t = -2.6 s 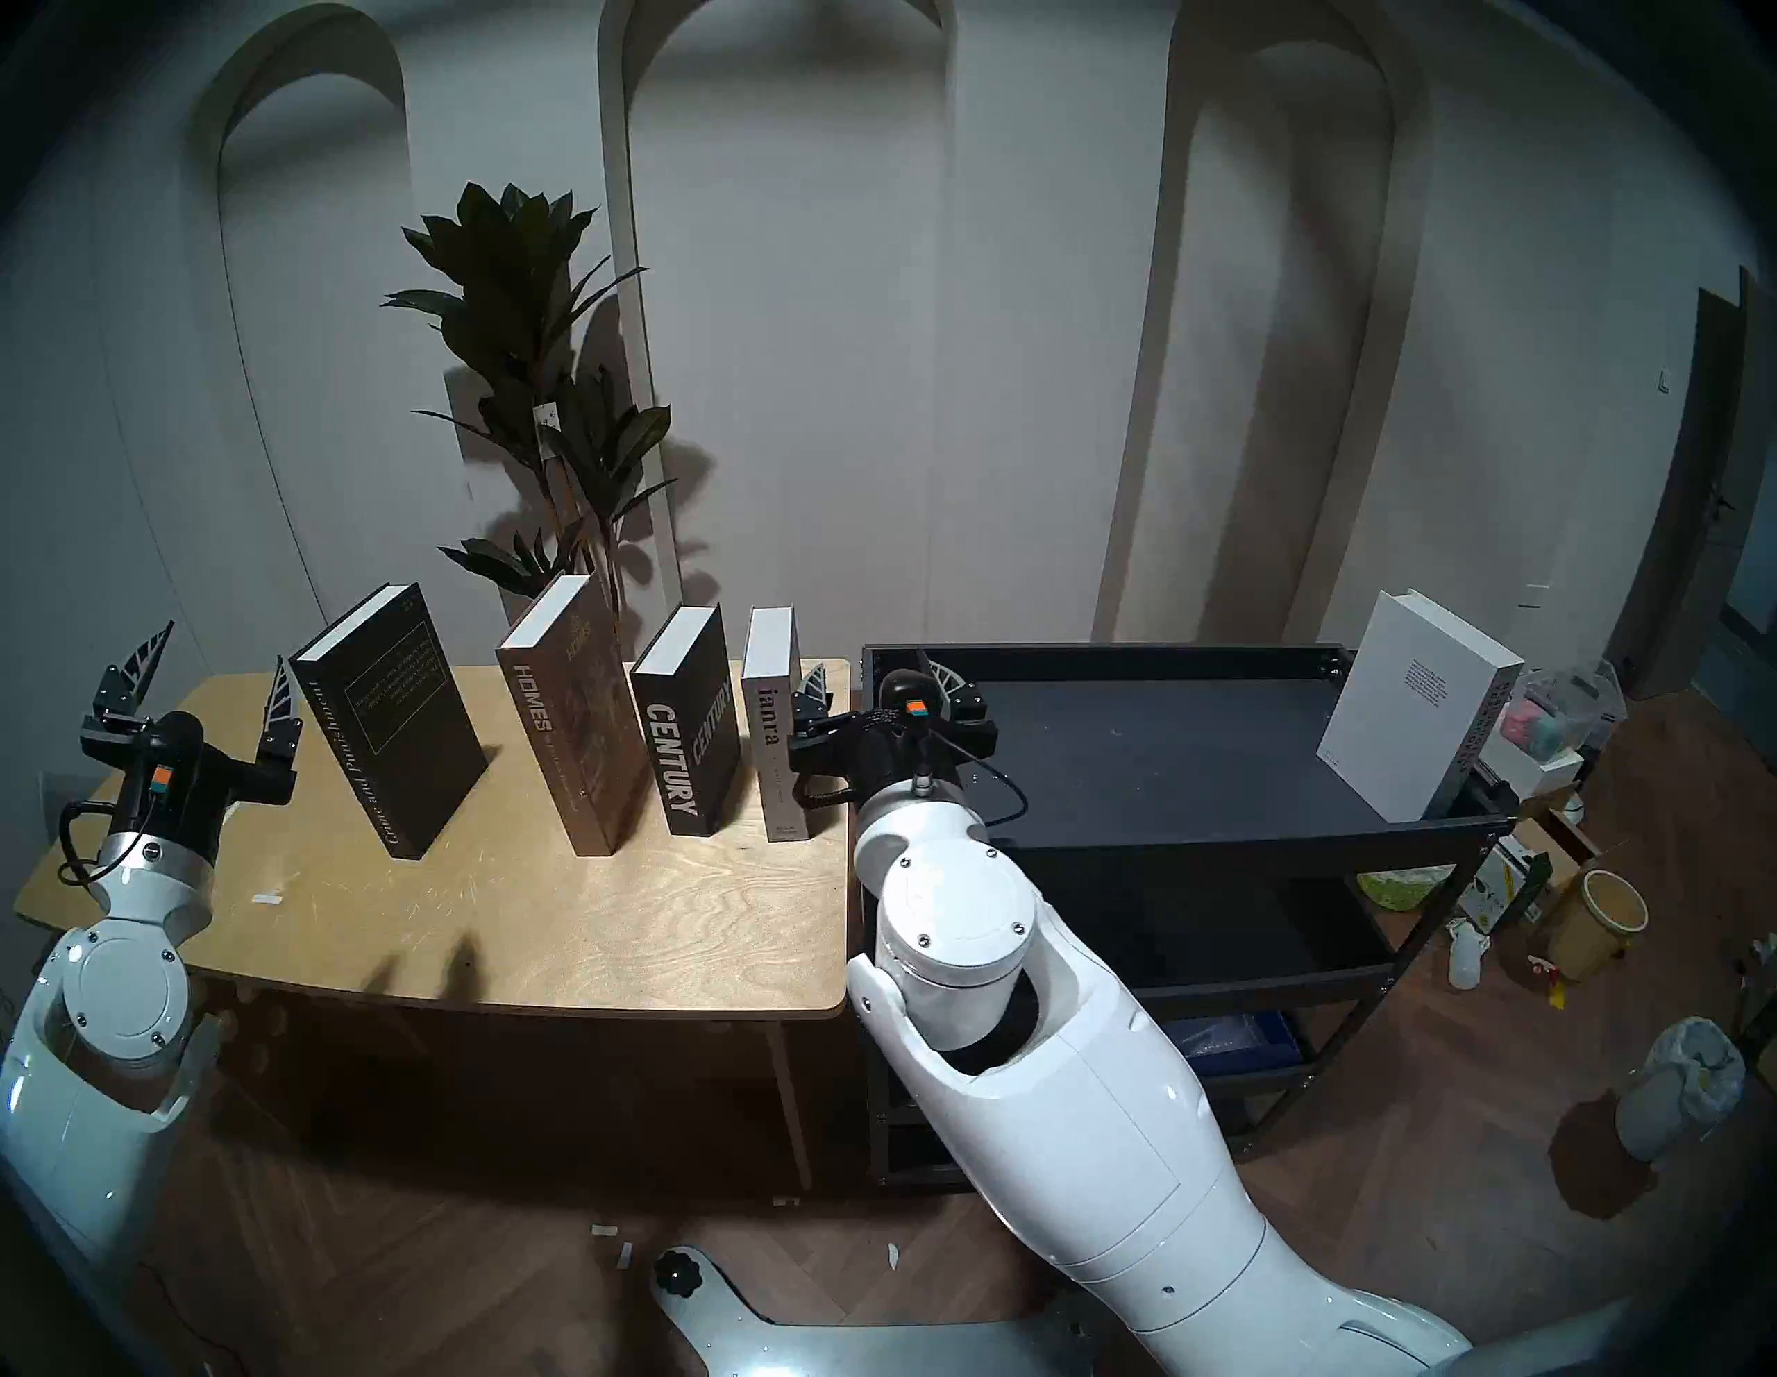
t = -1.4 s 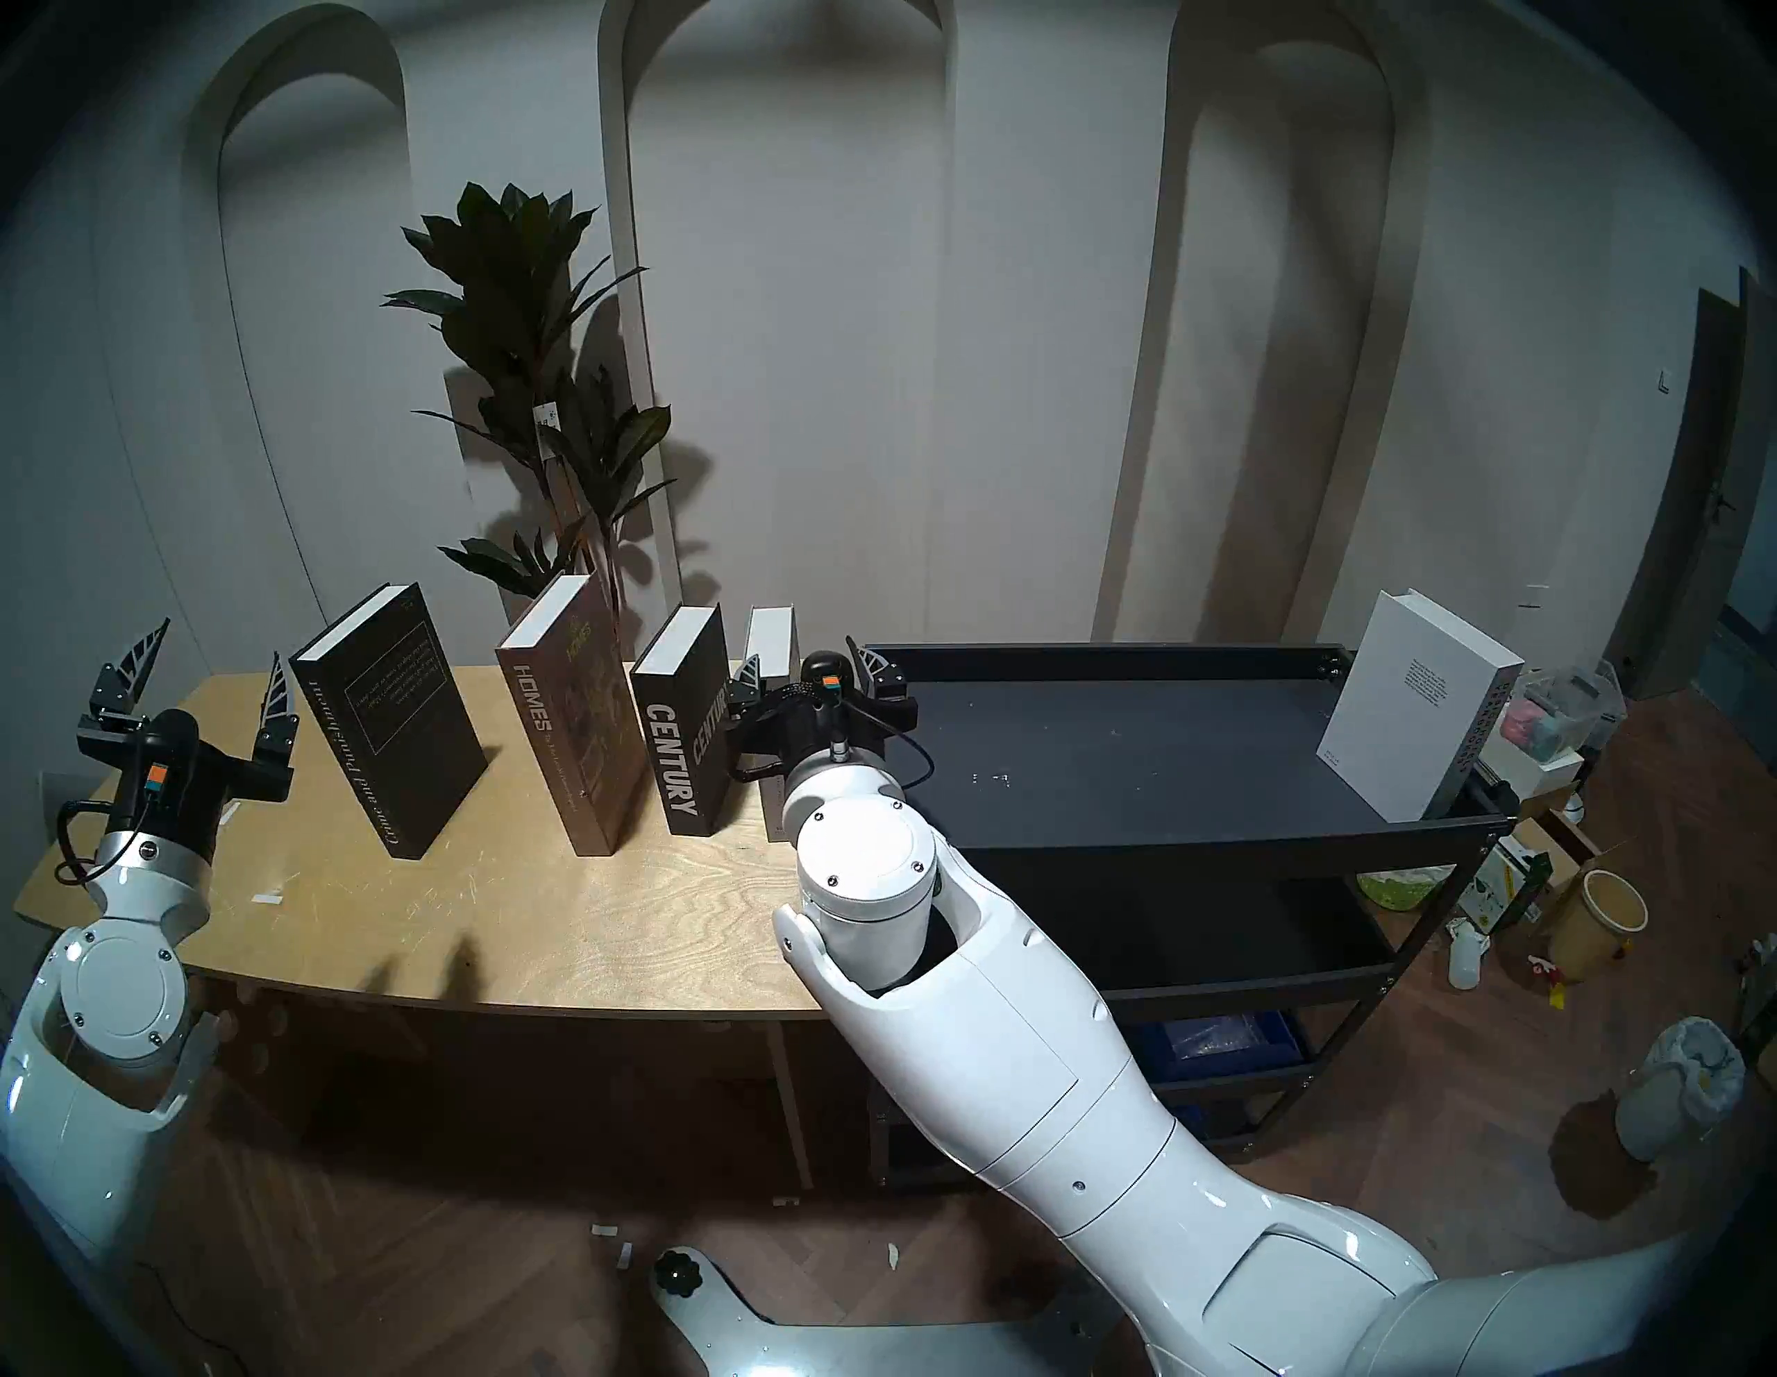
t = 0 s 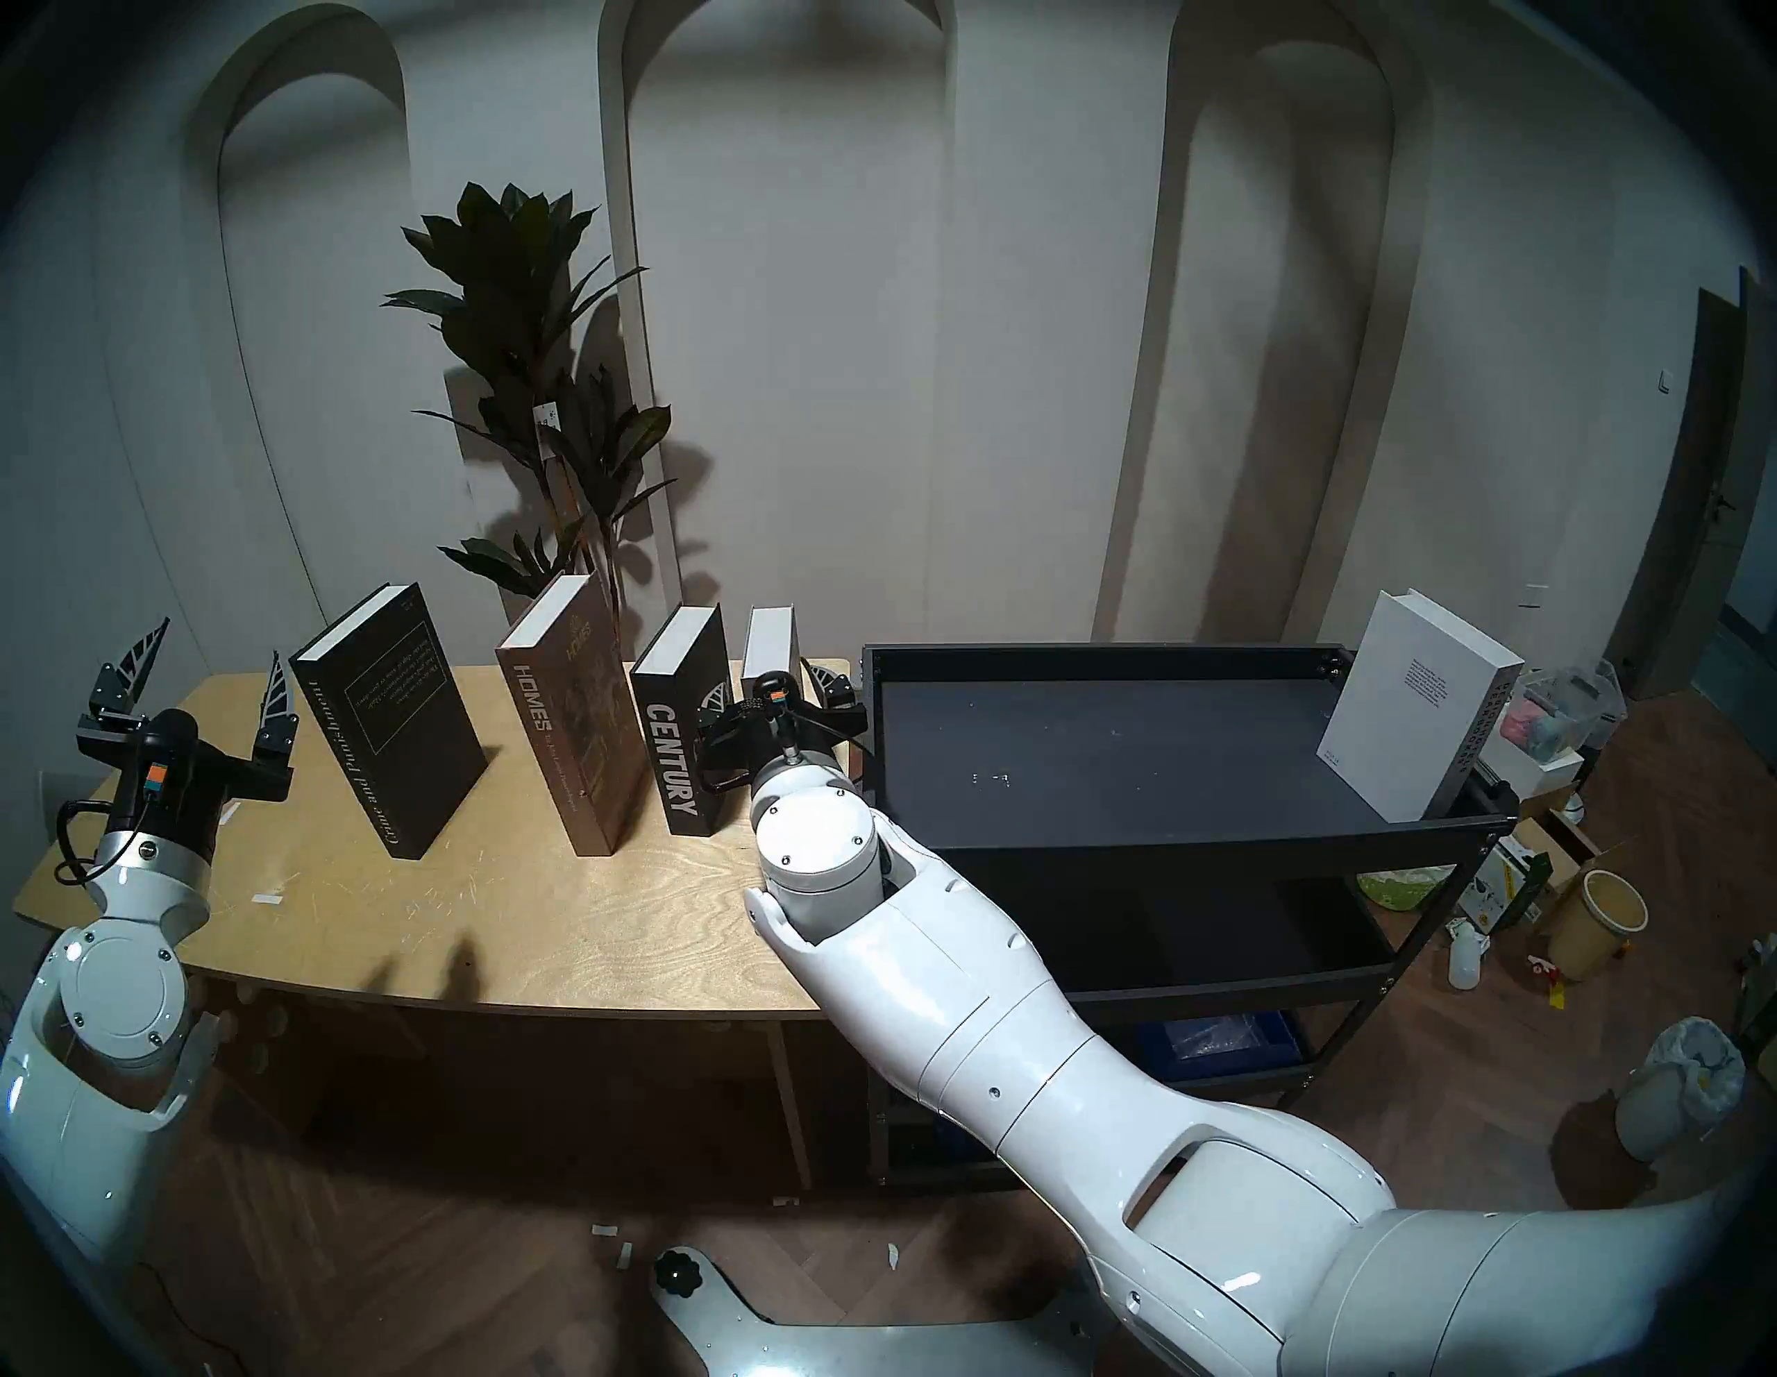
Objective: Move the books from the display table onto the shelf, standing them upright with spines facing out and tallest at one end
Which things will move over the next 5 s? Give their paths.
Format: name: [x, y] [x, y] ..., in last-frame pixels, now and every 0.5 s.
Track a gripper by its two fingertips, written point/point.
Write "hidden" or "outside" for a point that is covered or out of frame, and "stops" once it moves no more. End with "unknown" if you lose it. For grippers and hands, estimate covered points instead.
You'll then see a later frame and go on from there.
grey "laura" book: [780, 719] [780, 719] [788, 691] [813, 589] [868, 504] [977, 475] [1095, 489] [1165, 543] [1241, 579] [1303, 612] [1325, 670]
robot's right gripper: [790, 670]/[711, 689] [799, 663]/[723, 679] [787, 629]/[748, 636] [821, 550]/[779, 552] [852, 428]/[807, 426] [1012, 423]/[969, 421] [1129, 399]/[1086, 399] [1174, 477]/[1133, 480] [1259, 494]/[1217, 497] [1347, 520]/[1305, 525] [1354, 605]/[1318, 610]

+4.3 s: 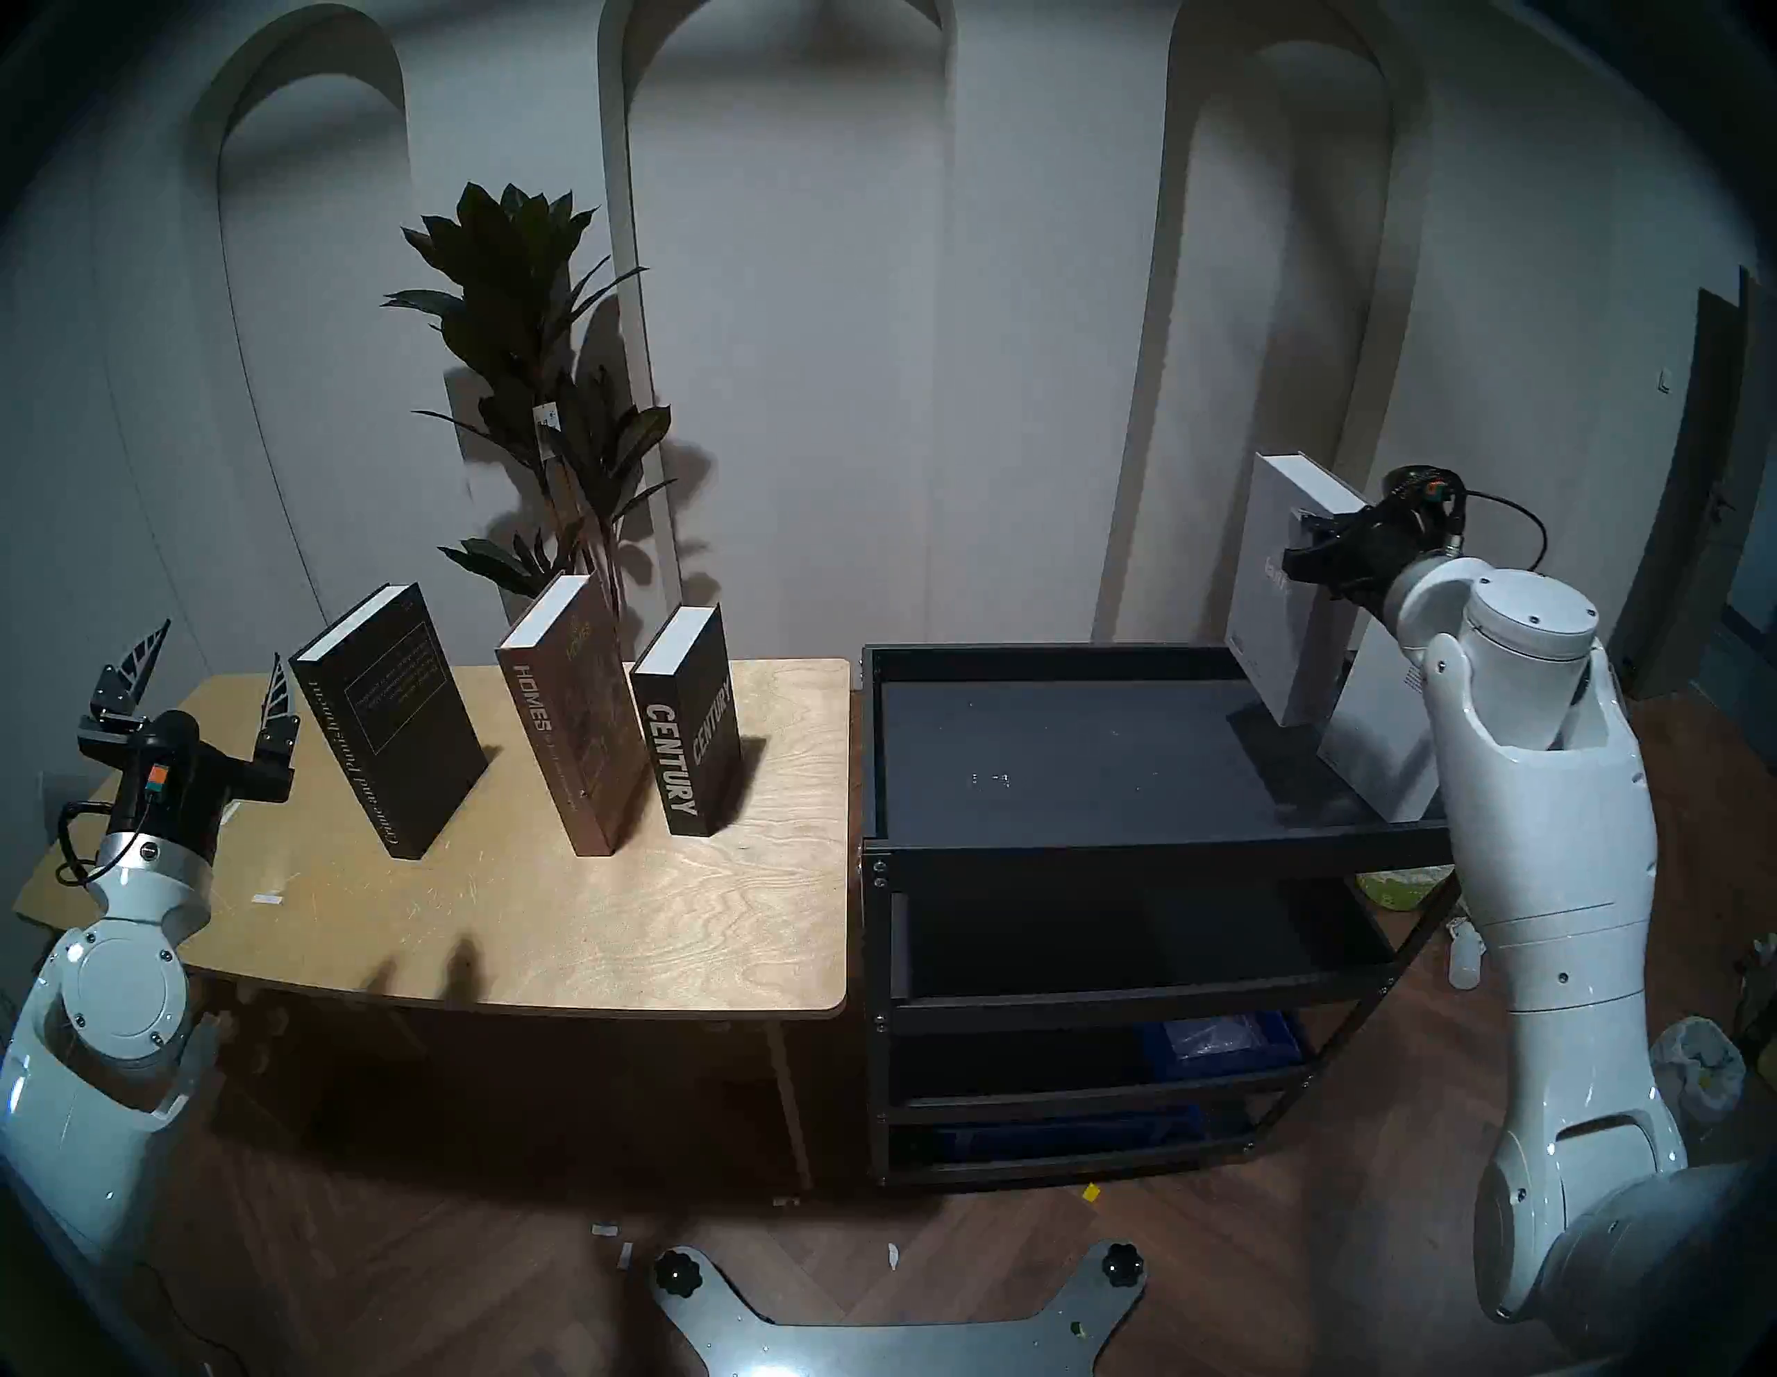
grey "laura" book: [1294, 589] [1316, 647] [1338, 705] [1360, 675] [1397, 669] [1374, 683] [1353, 682] [1367, 680] [1396, 691] [1374, 699] [1378, 708]
robot's right gripper: [1323, 503]/[1280, 507] [1349, 568]/[1310, 573] [1376, 608]/[1343, 616] [1392, 580]/[1361, 591] [1425, 576]/[1393, 587] [1405, 598]/[1373, 609] [1376, 599]/[1343, 607] [1391, 595]/[1357, 602] [1427, 613]/[1394, 620] [1393, 626]/[1361, 633] [1418, 641]/[1386, 648]

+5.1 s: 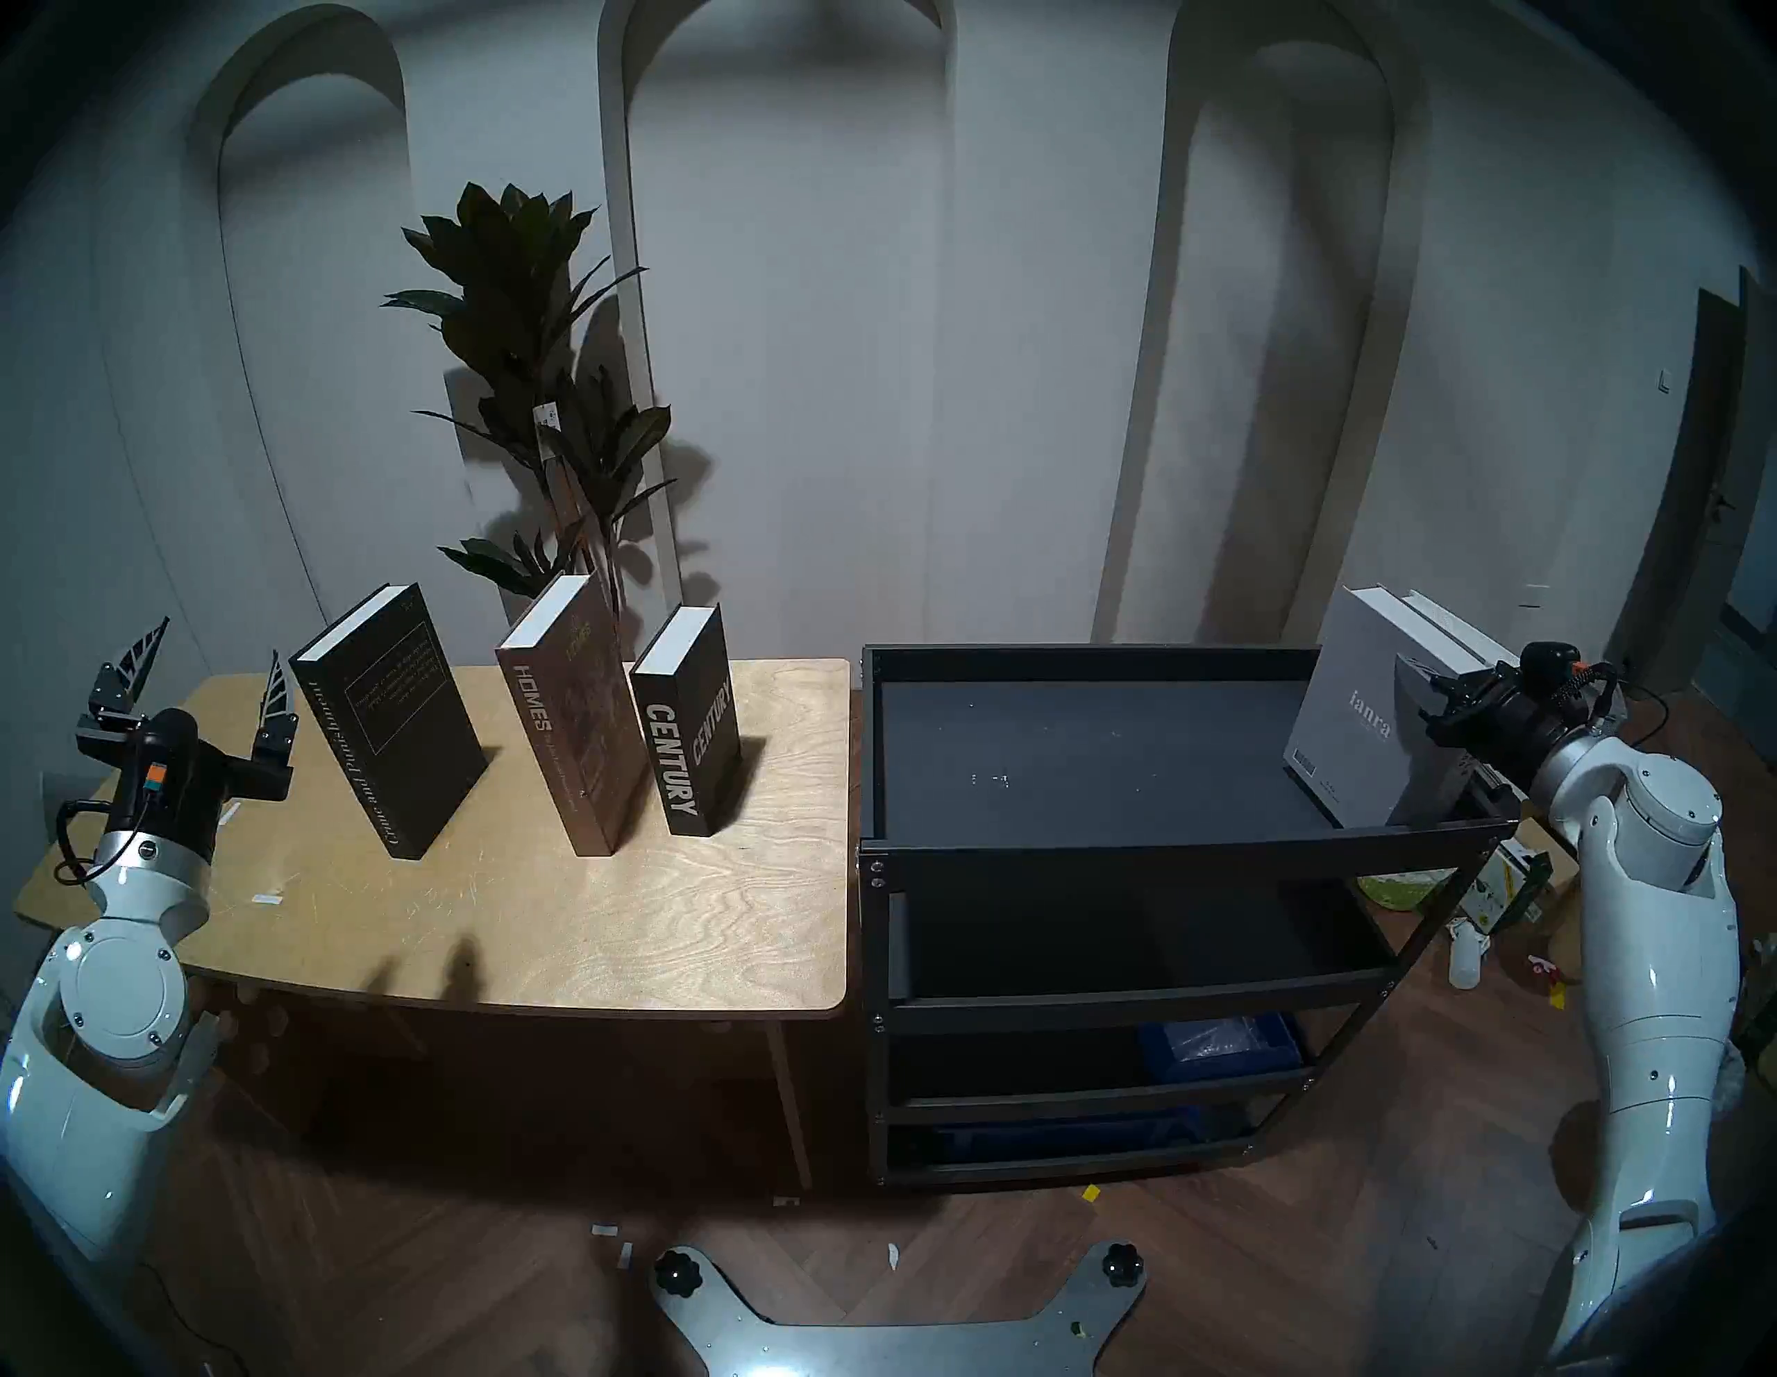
robot's right gripper: [1418, 647]/[1386, 654] [1416, 664]/[1383, 671] [1426, 661]/[1382, 670] [1419, 652]/[1357, 665] [1413, 610]/[1353, 622] [1450, 521]/[1396, 528] [1417, 410]/[1358, 411] [1224, 405]/[1154, 409] [1070, 468]/[988, 469] [980, 533]/[884, 530] [892, 599]/[788, 605]

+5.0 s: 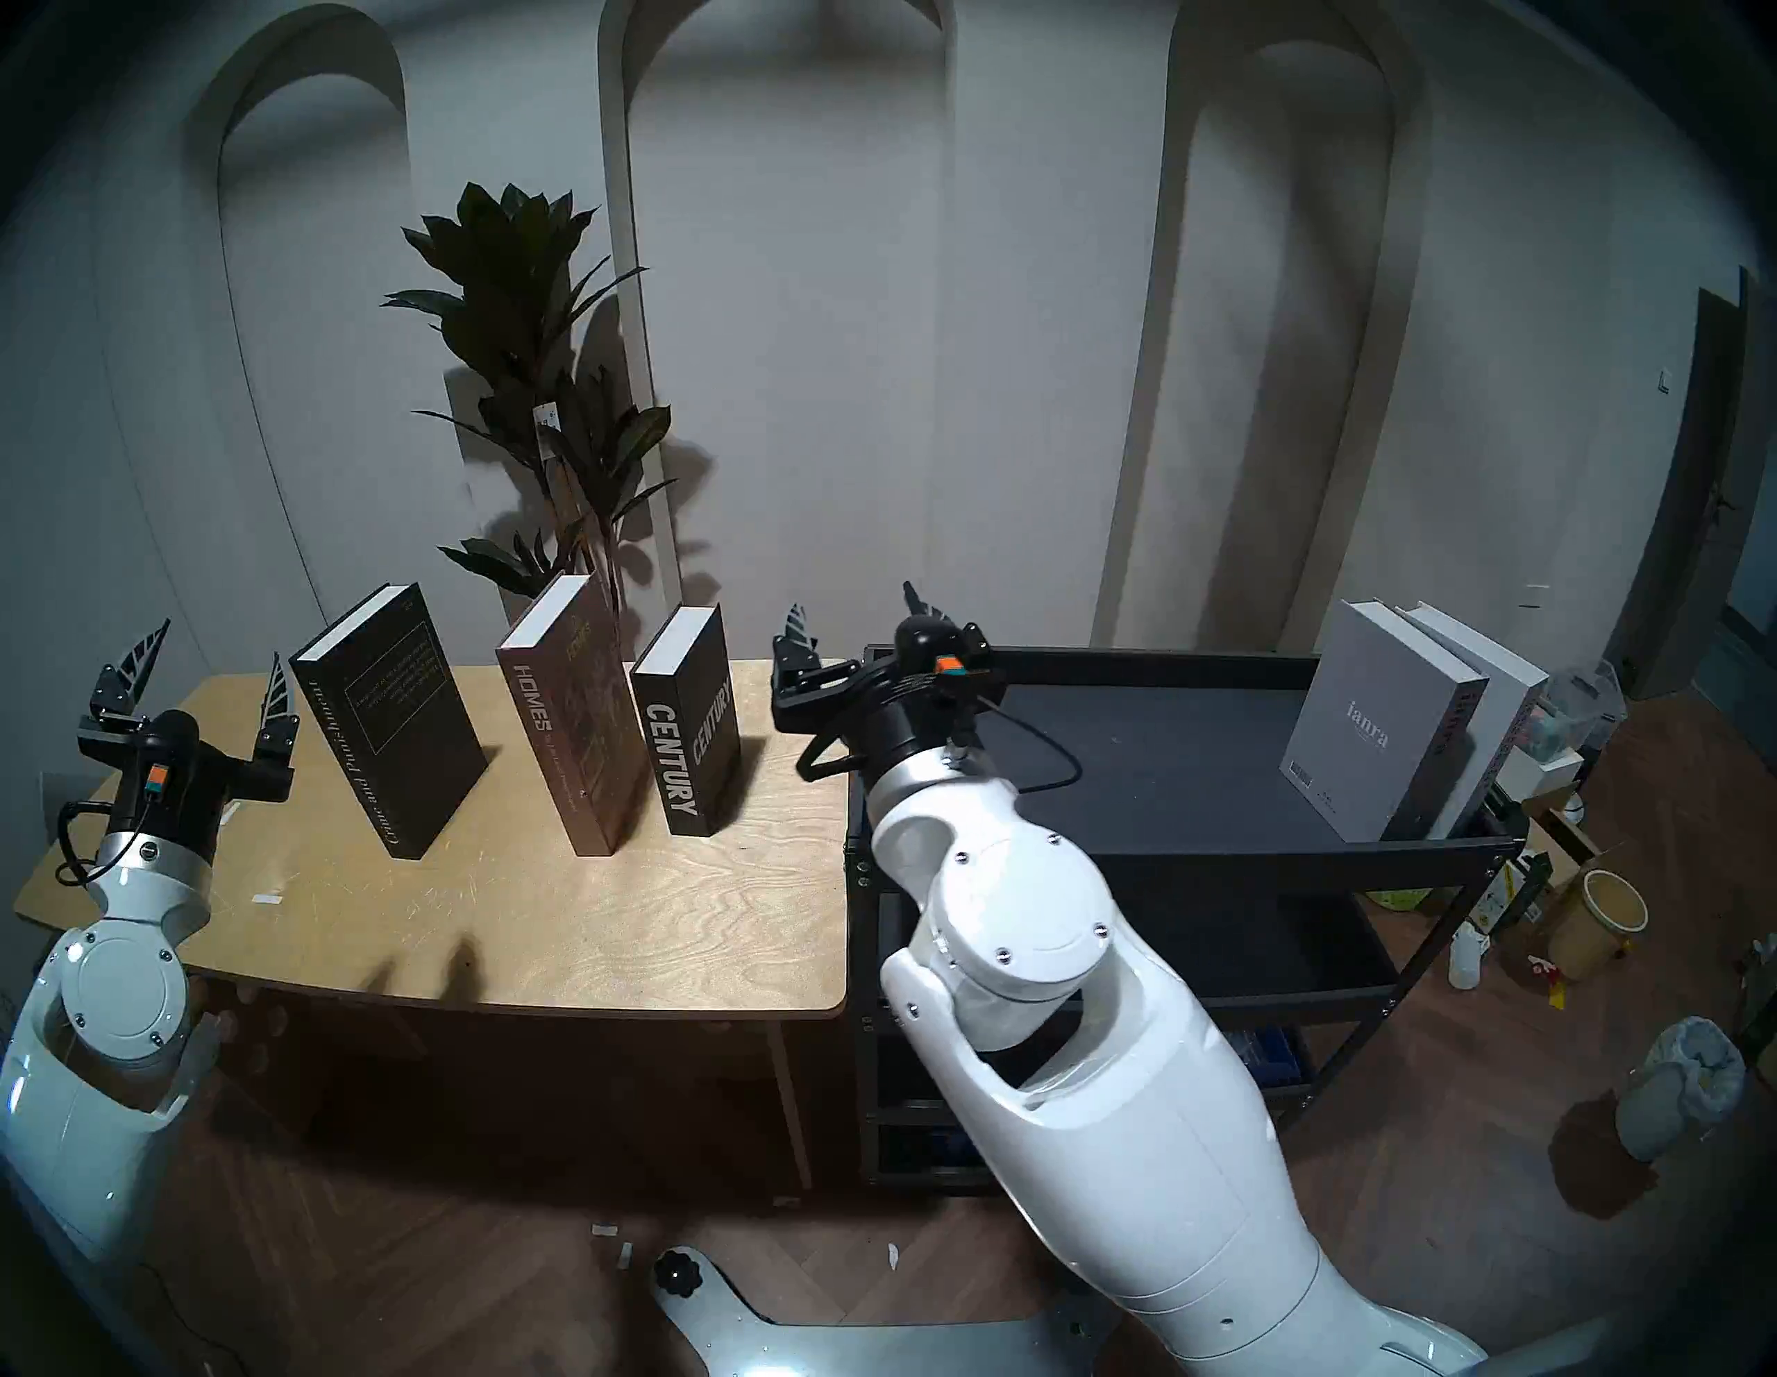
robot's right gripper: [892, 599]/[788, 605] [834, 611]/[729, 619] [827, 637]/[721, 633] [803, 641]/[702, 644] [800, 639]/[705, 648] [732, 669]/[637, 679] [706, 677]/[613, 684] [699, 686]/[609, 690] [684, 694]/[597, 701] [704, 691]/[622, 700] [687, 681]/[605, 693]

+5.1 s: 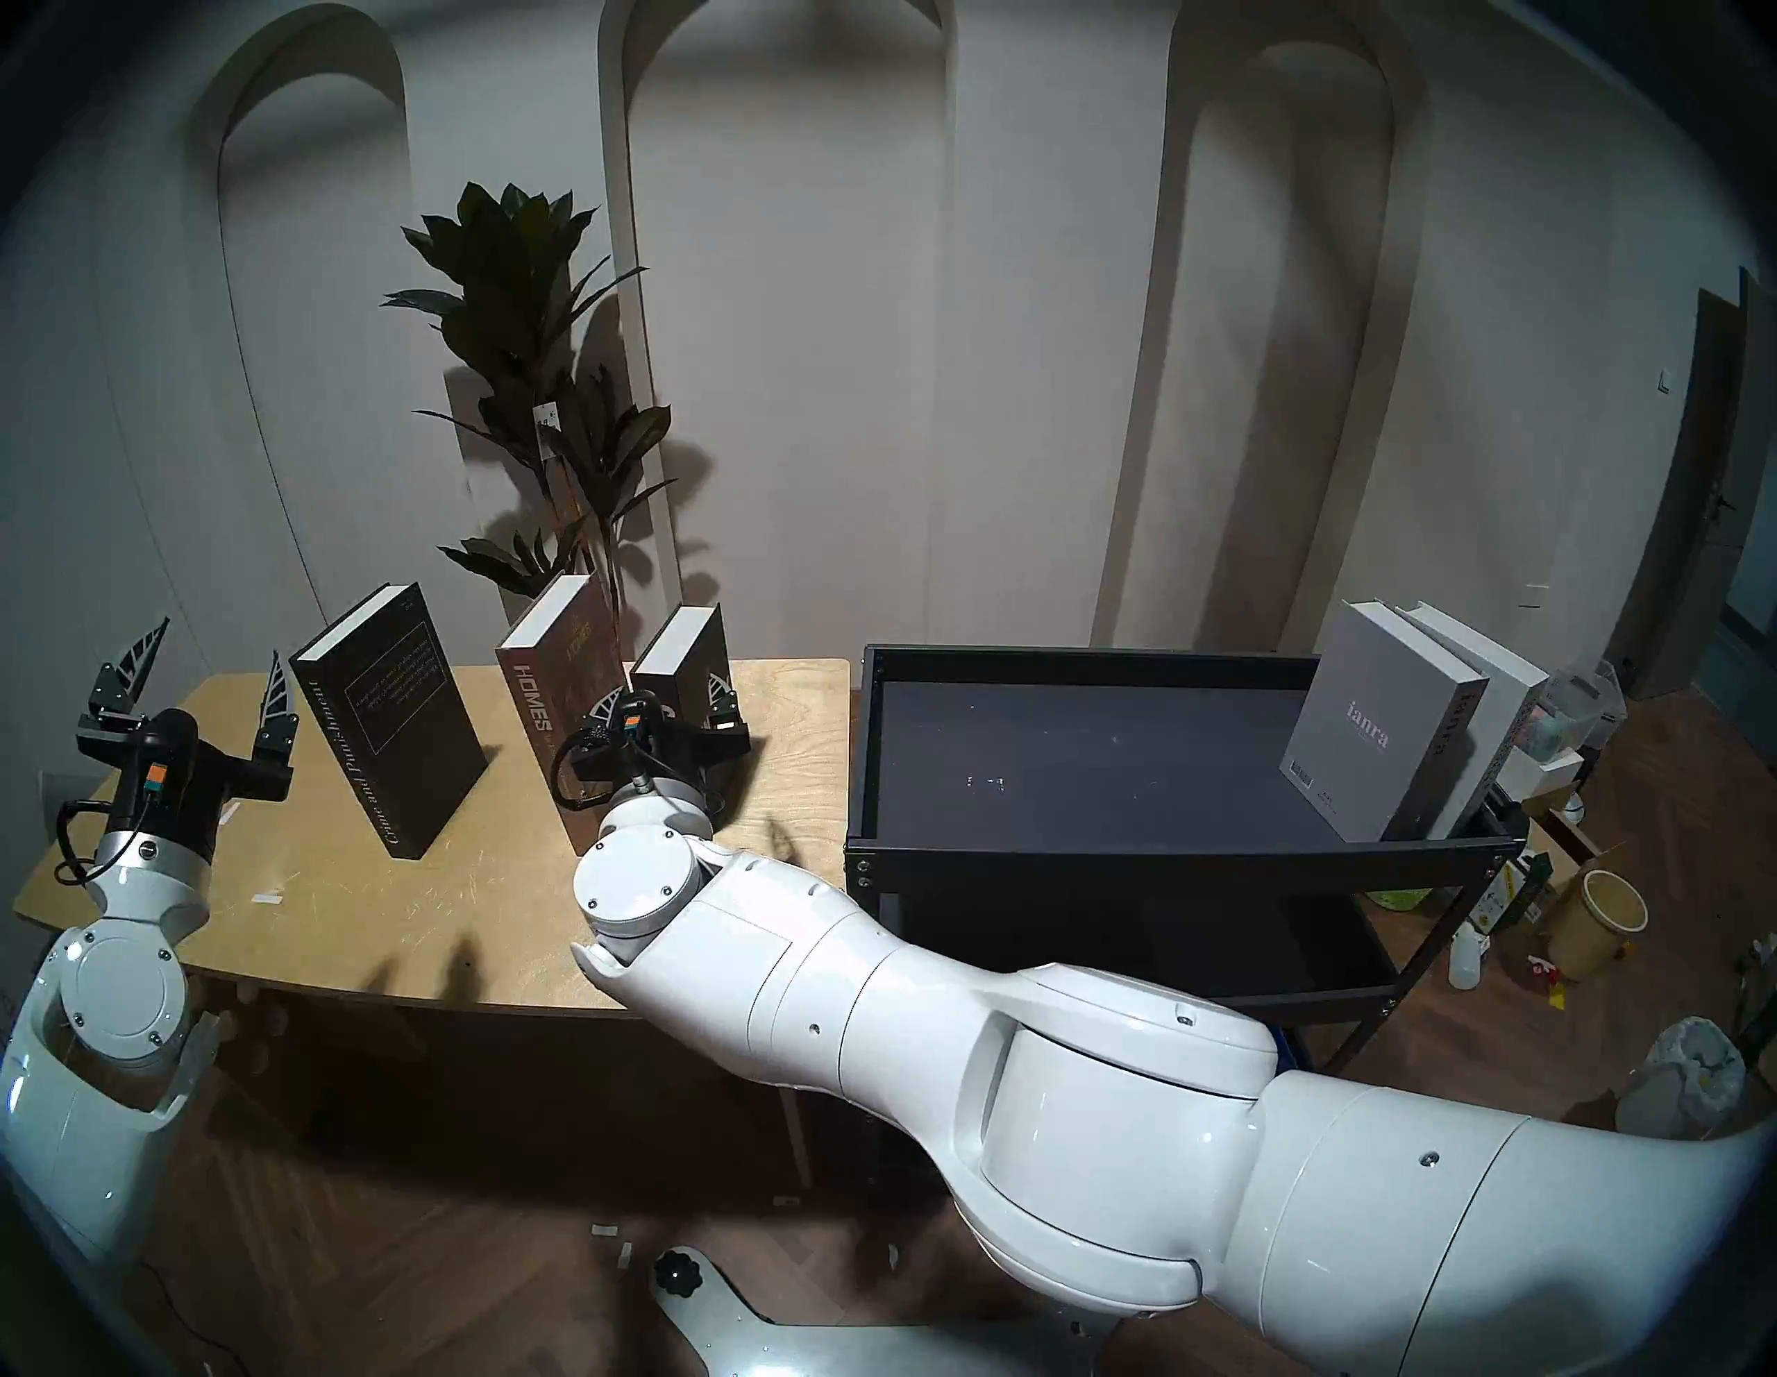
black "CENTURY" book: [689, 719] [691, 716] [695, 716] [699, 716] [713, 702] [730, 684] [722, 578] [770, 468] [873, 409] [959, 364] [1008, 385]
robot's right gripper: [691, 680]/[610, 693] [688, 658]/[608, 677] [679, 665]/[602, 688] [715, 660]/[640, 680] [719, 666]/[670, 677] [731, 652]/[697, 657] [715, 539]/[680, 537] [773, 432]/[735, 426] [898, 380]/[863, 373] [975, 332]/[939, 323] [1017, 351]/[982, 344]

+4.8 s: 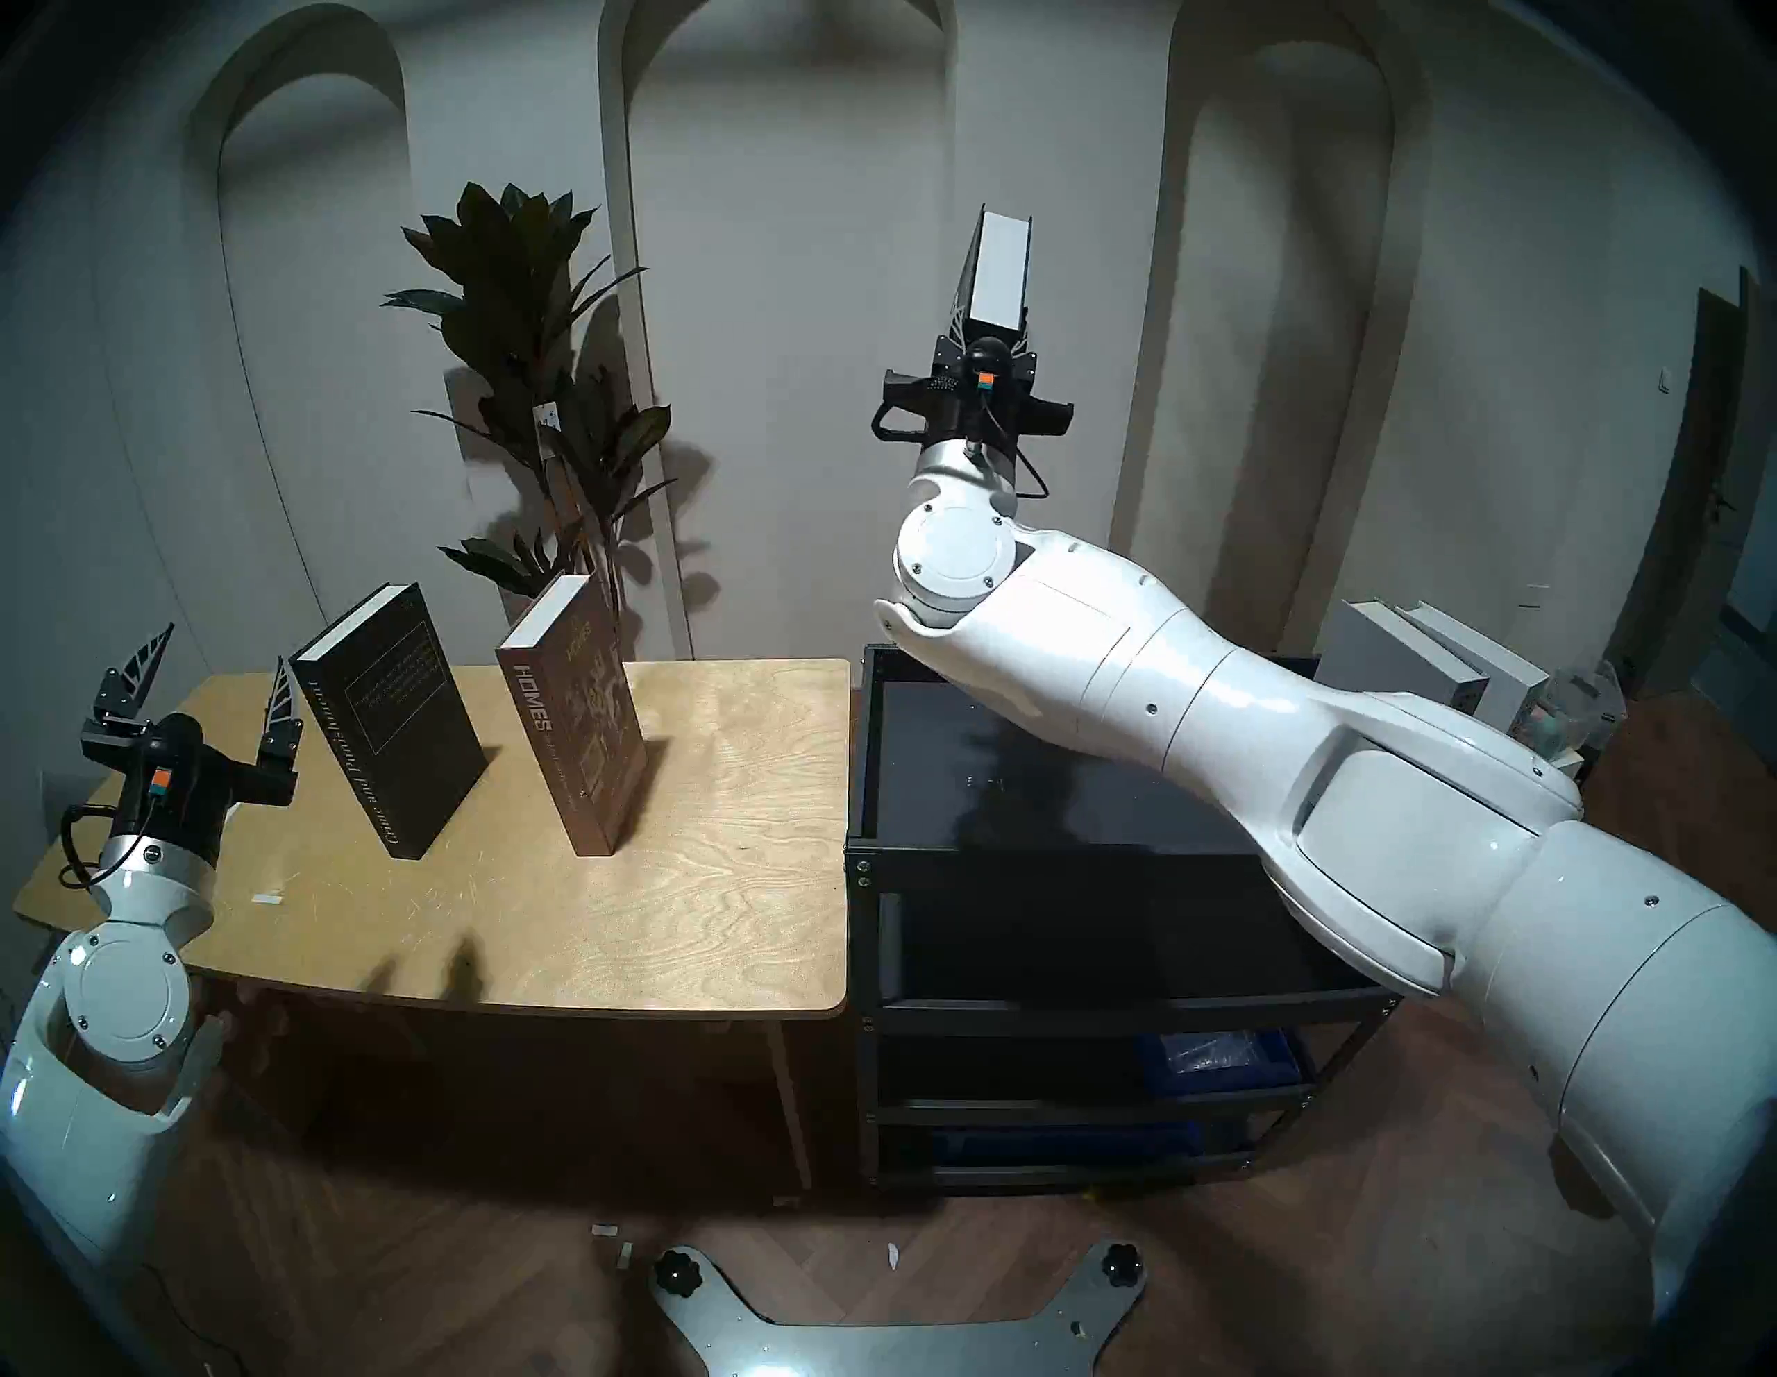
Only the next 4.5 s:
black "CENTURY" book: [986, 339] [1029, 436] [1021, 464] [1014, 491] [1009, 521] [1043, 519] [1061, 578] [1111, 606] [1174, 617] [1237, 628]
robot's right gripper: [996, 318]/[960, 311] [1052, 424]/[1018, 420] [1064, 430]/[1031, 429] [1048, 426]/[1015, 427] [1037, 460]/[1005, 463] [1084, 434]/[1053, 437] [1097, 514]/[1067, 517] [1188, 496]/[1157, 501] [1250, 530]/[1218, 538] [1292, 559]/[1261, 567]

